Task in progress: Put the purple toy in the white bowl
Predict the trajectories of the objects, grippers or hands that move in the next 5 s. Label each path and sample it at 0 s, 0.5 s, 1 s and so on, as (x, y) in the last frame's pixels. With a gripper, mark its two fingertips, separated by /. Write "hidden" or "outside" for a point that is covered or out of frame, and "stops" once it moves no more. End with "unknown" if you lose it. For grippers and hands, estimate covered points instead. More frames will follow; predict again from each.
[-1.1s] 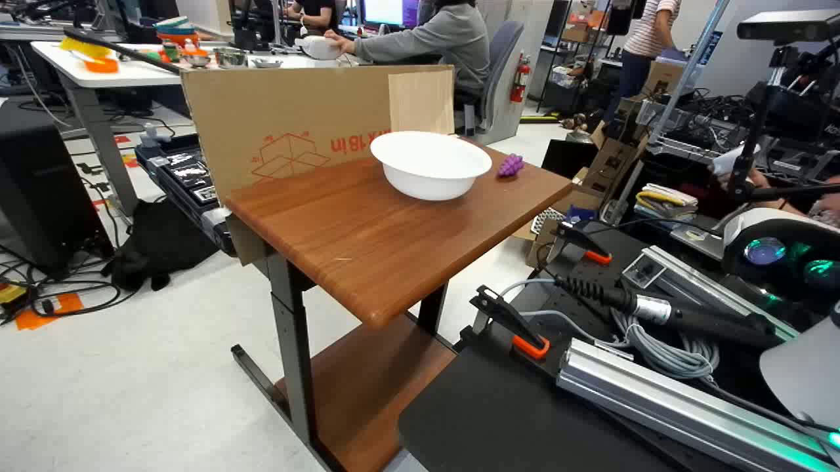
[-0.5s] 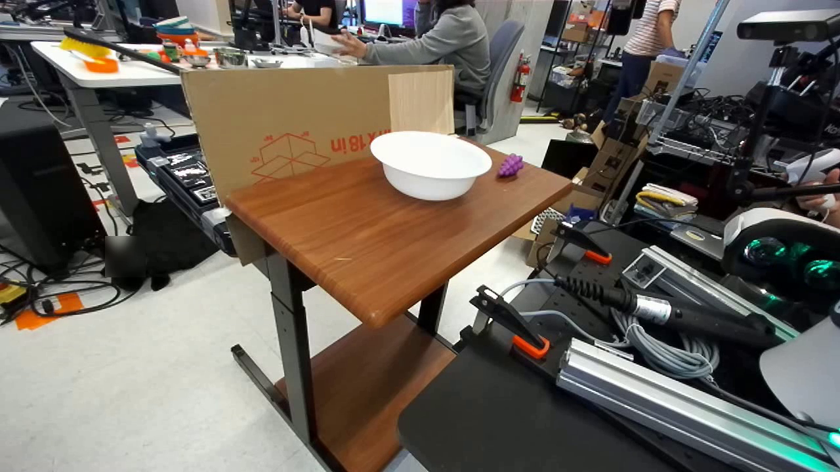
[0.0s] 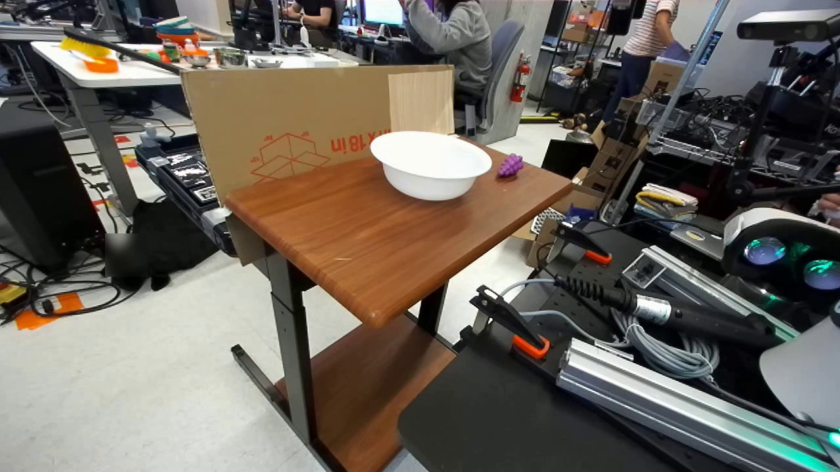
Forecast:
gripper: (632, 17)/(618, 33) (609, 14)/(579, 16) (604, 88)/(568, 84) (593, 97)/(556, 91) (547, 122)/(503, 103) (523, 141)/(485, 118) (531, 146)/(503, 123) (545, 173)/(519, 157) (546, 168)/(519, 158) (541, 160)/(513, 151) (528, 161)/(493, 153)

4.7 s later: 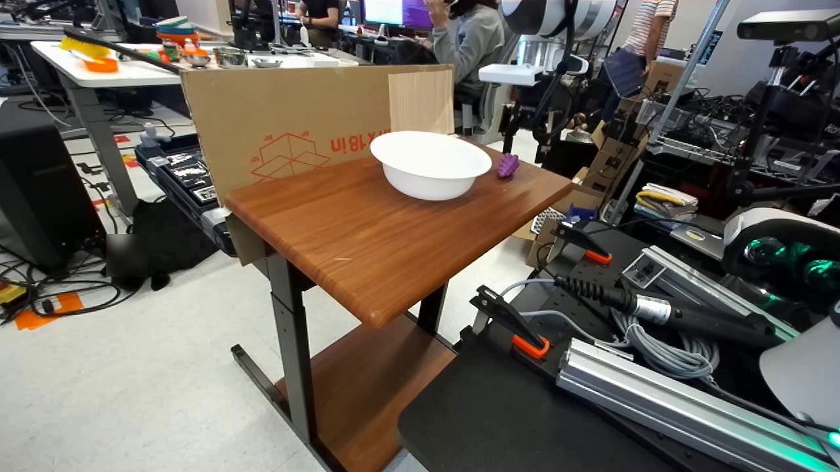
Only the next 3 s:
purple toy grapes: (508, 167) (508, 167) (506, 155) (502, 127) (460, 68) (414, 78) (417, 124)
gripper: (538, 162)/(508, 154) (525, 164)/(492, 156) (517, 173)/(500, 168) (509, 143)/(492, 133) (466, 85)/(450, 66) (414, 99)/(398, 76) (420, 146)/(406, 128)

